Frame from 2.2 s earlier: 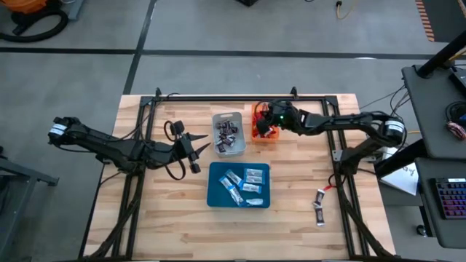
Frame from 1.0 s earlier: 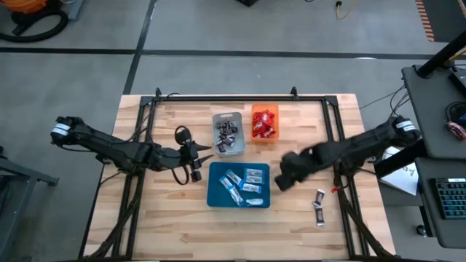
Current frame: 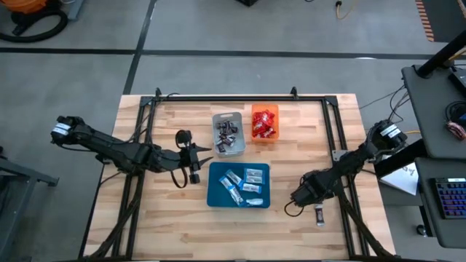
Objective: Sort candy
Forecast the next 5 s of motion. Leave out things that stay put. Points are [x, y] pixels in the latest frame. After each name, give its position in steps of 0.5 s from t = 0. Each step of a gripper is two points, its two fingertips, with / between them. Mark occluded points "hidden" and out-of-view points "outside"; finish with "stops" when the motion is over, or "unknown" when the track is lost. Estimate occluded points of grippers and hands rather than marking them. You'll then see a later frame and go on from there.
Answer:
brown wrapped candy bar: hidden hidden [272, 148] [234, 125] [226, 128] stops
brown wrapped candy bar: [319, 216] [319, 216] [319, 216] [319, 216] [319, 216] [319, 216] [319, 216] [319, 216] [319, 216] hidden [249, 143]
robot's left gripper: [211, 150]/[212, 156] [211, 150]/[213, 156] [208, 145]/[209, 151] [194, 133]/[197, 139] [195, 135]/[198, 140] [199, 140]/[201, 146] [200, 142]/[202, 147] [200, 142]/[202, 147] [200, 142]/[202, 147] [202, 141]/[205, 146] [207, 161]/[207, 168]
robot's right gripper: [314, 200]/[323, 198] [313, 191]/[313, 191] [271, 150]/[271, 150] [237, 123]/[237, 123] [227, 130]/[231, 125] [252, 158]/[258, 151] [296, 202]/[304, 196] [320, 218]/[328, 213] [318, 218]/[319, 218] [295, 203]/[296, 203] [248, 144]/[248, 144]

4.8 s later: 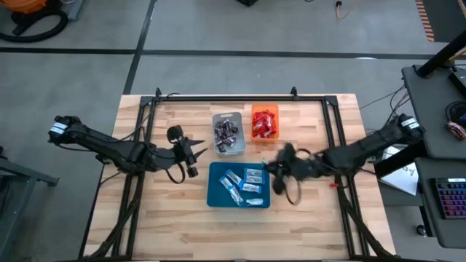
brown wrapped candy bar: [265, 166] [239, 134] [230, 130] stops
robot's left gripper: [204, 141]/[207, 147] [206, 173]/[205, 179] [207, 171]/[207, 177] [197, 186]/[194, 192] [175, 159]/[173, 165] [174, 152]/[173, 159] [184, 155]/[184, 161] stops
robot's right gripper: [264, 168]/[264, 168] [229, 124]/[230, 122] [226, 129]/[230, 121] [241, 144]/[243, 135] [259, 143]/[261, 136] [276, 144]/[277, 138] [286, 146]/[286, 140] [285, 146]/[286, 141] [291, 152]/[291, 147] [295, 158]/[294, 152] [297, 166]/[295, 160]

